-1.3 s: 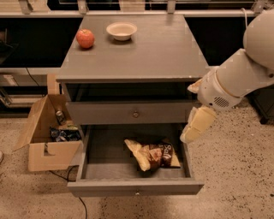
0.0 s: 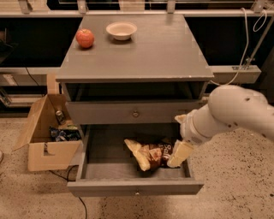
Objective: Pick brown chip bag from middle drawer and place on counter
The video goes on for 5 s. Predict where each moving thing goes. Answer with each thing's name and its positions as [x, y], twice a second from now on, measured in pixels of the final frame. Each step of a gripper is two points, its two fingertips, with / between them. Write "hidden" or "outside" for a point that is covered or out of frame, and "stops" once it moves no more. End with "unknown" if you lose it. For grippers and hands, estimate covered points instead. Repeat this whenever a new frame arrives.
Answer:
brown chip bag: [153, 154] [153, 154] [153, 154] [153, 154] [153, 154] [153, 154] [152, 154] [152, 154] [156, 155] [162, 152] [165, 148]
robot gripper: [175, 118]/[169, 165] [168, 126]/[162, 169] [165, 130]/[160, 170] [164, 130]/[161, 169] [161, 132]/[160, 168] [158, 135]/[158, 167] [156, 140]/[156, 161] [158, 143]/[156, 156] [161, 145]/[162, 152] [168, 142]/[169, 146] [170, 138]/[172, 143]

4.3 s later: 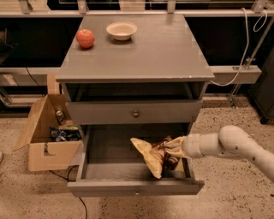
brown chip bag: [159, 156] [165, 148] [166, 141] [170, 126] [176, 105] [182, 83] [185, 76] [183, 57] [182, 41] [182, 37] [181, 38]
robot gripper: [164, 145]/[166, 150] [171, 138]/[172, 143] [173, 130]/[174, 135] [179, 114]/[179, 119] [187, 93]/[187, 98] [195, 71]/[194, 77] [197, 64]/[197, 70] [195, 43]/[195, 50] [193, 26]/[192, 33] [191, 24]/[189, 30] [189, 25]/[187, 31]

